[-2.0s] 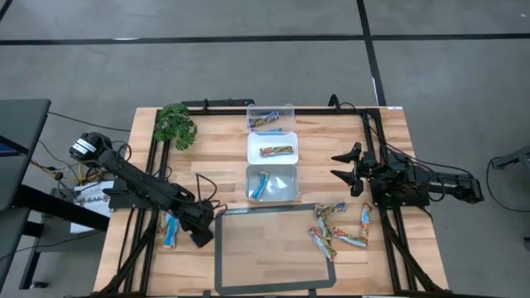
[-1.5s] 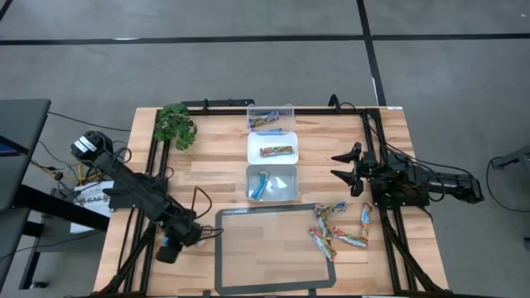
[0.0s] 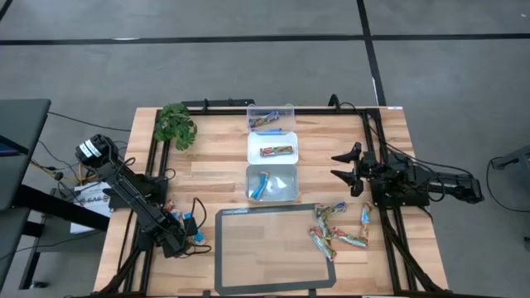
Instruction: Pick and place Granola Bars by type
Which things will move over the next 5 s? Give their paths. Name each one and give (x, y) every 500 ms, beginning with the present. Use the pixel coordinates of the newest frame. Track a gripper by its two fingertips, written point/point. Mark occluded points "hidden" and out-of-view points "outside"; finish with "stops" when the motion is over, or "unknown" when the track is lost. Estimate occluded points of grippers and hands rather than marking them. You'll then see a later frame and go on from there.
blue granola bar: (175, 229) hidden (189, 253) (199, 256) (205, 257) (205, 257) (205, 257) (205, 257) (205, 257) (206, 259) (220, 261)
robot's left gripper: (175, 239)/(168, 241) (176, 248)/(175, 248) (198, 263)/(198, 263) (214, 263)/(214, 263) (214, 263)/(213, 264) (214, 259)/(206, 265) (212, 249)/(204, 254) (209, 251)/(201, 256) (210, 250)/(203, 256) (207, 253)/(204, 255) (216, 261)/(215, 262)

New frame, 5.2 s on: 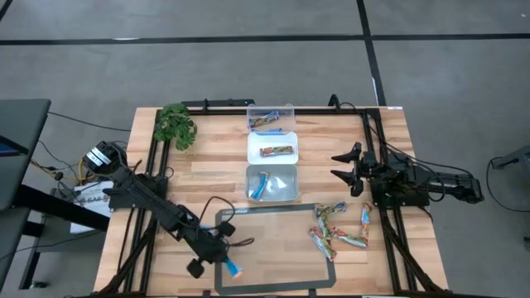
blue granola bar: (227, 262) (258, 239) (270, 192) (270, 172) (268, 178) (268, 188) (272, 191) stops
robot's left gripper: (228, 260)/(227, 261) (263, 240)/(263, 241) (275, 195)/(275, 196) (274, 166)/(274, 168) (264, 174)/(265, 175) (264, 173)/(265, 180) (265, 186)/(264, 194) (240, 227)/(235, 234) (206, 230)/(203, 238) (194, 223)/(191, 231) (196, 227)/(193, 234)

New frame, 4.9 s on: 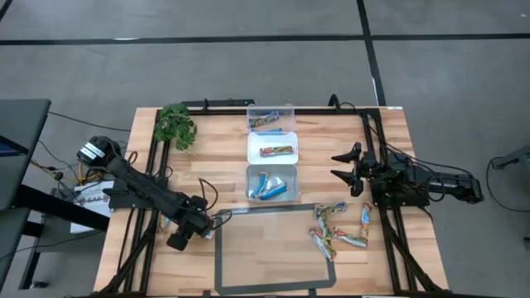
blue granola bar: (196, 227) (200, 228) (215, 231) (246, 237) (262, 222) (270, 198) (273, 165) (272, 171) (270, 183) stops
robot's left gripper: (195, 225)/(191, 232) (201, 228)/(197, 235) (206, 242)/(206, 243) (248, 246)/(247, 248) (270, 227)/(269, 229) (277, 188)/(277, 190) (277, 158)/(277, 159) (274, 176)/(274, 177) (269, 186)/(269, 189) (273, 181)/(273, 189) (264, 181)/(264, 189)

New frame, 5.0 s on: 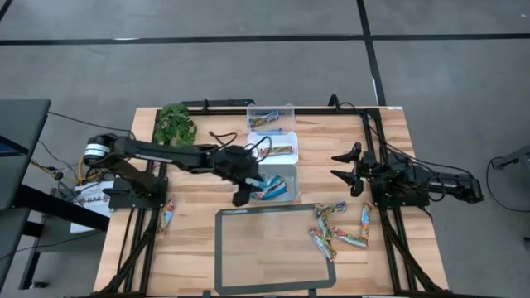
orange and blue granola bar: (166, 216) (166, 216) (166, 216) (166, 216) (166, 216) (166, 216) (166, 216) (171, 224) (221, 217) (262, 206) (270, 178)
robot's left gripper: (264, 181)/(264, 189) (199, 196)/(204, 203) (165, 213)/(174, 217) (160, 219)/(168, 222) (158, 219)/(166, 223) (160, 220)/(168, 224) (161, 220)/(165, 222) (172, 231)/(173, 231) (221, 240)/(222, 240) (268, 215)/(268, 215) (278, 194)/(278, 194)

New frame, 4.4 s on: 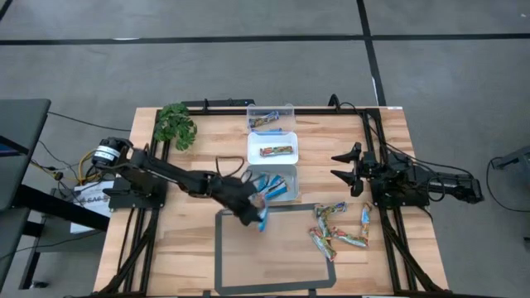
orange and blue granola bar: (261, 212) (268, 184) (276, 155) (266, 122) (266, 128) (272, 143) (276, 149) stops
robot's left gripper: (261, 221)/(262, 222) (279, 193)/(279, 193) (279, 172)/(279, 172) (267, 121)/(268, 122) (266, 136)/(267, 137) (269, 143)/(269, 146) (270, 140)/(272, 147) (249, 142)/(252, 149) (225, 167)/(226, 175) (217, 169)/(217, 177) (209, 163)/(210, 171)

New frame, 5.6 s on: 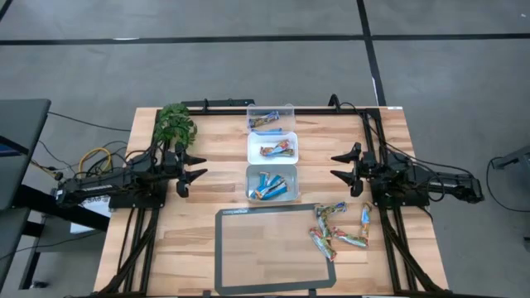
purple and blue granola bar: (332, 209) (332, 209) (332, 209) (332, 209) (332, 209) (332, 209) (331, 209) (308, 189) (294, 151) (281, 121) (271, 113)
robot's right gripper: (330, 171)/(331, 159) (330, 171)/(331, 159) (333, 168)/(330, 165) (328, 188)/(329, 181) (333, 217)/(330, 204) (331, 215)/(330, 203) (329, 212)/(329, 207) (307, 197)/(307, 195) (291, 150)/(291, 148) (280, 123)/(281, 121) (270, 106)/(271, 104)

